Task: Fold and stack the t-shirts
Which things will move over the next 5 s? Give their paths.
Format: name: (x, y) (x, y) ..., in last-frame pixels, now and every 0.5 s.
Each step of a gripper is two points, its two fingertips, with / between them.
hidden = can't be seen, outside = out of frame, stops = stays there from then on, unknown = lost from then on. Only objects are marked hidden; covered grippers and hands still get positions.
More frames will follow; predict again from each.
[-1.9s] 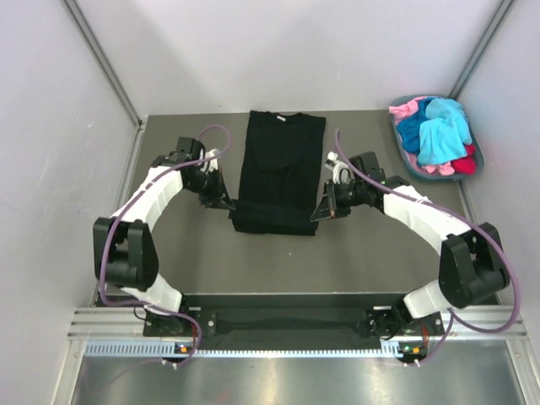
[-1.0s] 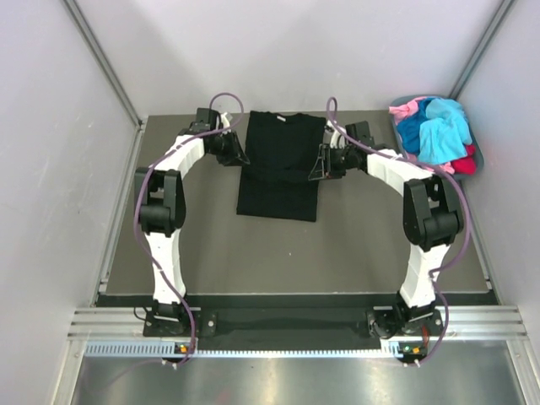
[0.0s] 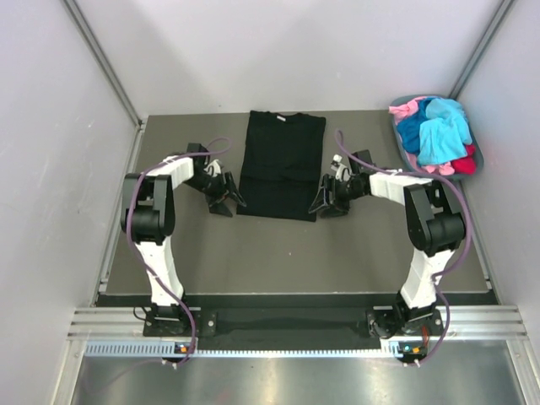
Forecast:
black t-shirt: (281, 166) (281, 166) (281, 166) (283, 166) (287, 166) (288, 174) (287, 168) (286, 167) stops
robot's left gripper: (233, 215)/(246, 205) (238, 215)/(248, 207) (240, 214)/(245, 210) (245, 211)/(245, 211) (257, 201)/(257, 201) (251, 210)/(251, 210) (246, 183)/(246, 183) (253, 158)/(253, 158) (246, 139)/(259, 136) (228, 130)/(245, 127) (247, 142)/(256, 140)
robot's right gripper: (310, 211)/(320, 216) (309, 216)/(319, 220) (307, 218)/(312, 221) (316, 213)/(316, 213) (326, 208)/(326, 208) (331, 211)/(331, 211) (327, 186)/(327, 186) (323, 160)/(323, 160) (320, 137)/(324, 137) (323, 126)/(333, 124) (324, 138)/(333, 137)

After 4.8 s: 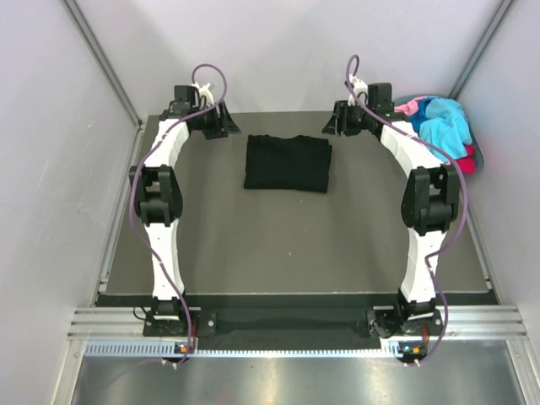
robot's left gripper: (229, 135)/(241, 132) (257, 141)/(266, 140) (260, 140)/(266, 139) (270, 135)/(270, 135) (268, 135)/(268, 135) (267, 135)/(267, 135) (266, 135)/(266, 135) (259, 132)/(259, 132) (243, 127)/(257, 127) (235, 140)/(250, 137) (244, 166)/(255, 160)
robot's right gripper: (323, 132)/(333, 131) (327, 141)/(336, 140) (328, 144)/(337, 143) (329, 145)/(336, 145) (329, 143)/(329, 143) (325, 146)/(333, 146) (325, 148)/(325, 148) (321, 139)/(321, 139) (314, 126)/(326, 125) (313, 131)/(320, 131) (306, 156)/(312, 157)

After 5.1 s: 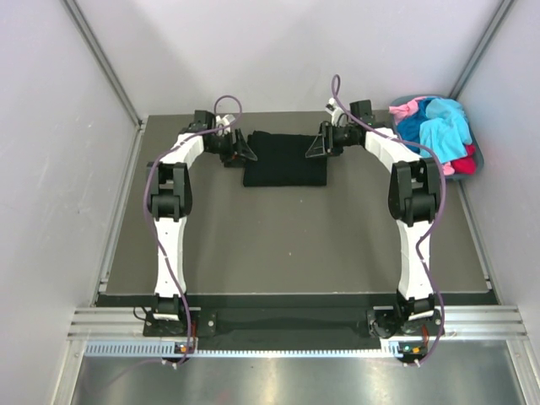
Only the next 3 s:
black t-shirt: (286, 159) (275, 155) (239, 146) (194, 140) (177, 139) (170, 138) (170, 138)
robot's left gripper: (248, 166)/(257, 159) (260, 159)/(260, 159) (211, 147)/(211, 147) (162, 142)/(162, 142) (142, 140)/(142, 140) (135, 135)/(151, 138) (172, 113)/(195, 118)
robot's right gripper: (305, 156)/(311, 157) (308, 161)/(315, 161) (314, 151)/(321, 151) (314, 148)/(321, 148) (314, 148)/(321, 148) (314, 149)/(322, 149) (320, 139)/(342, 135)

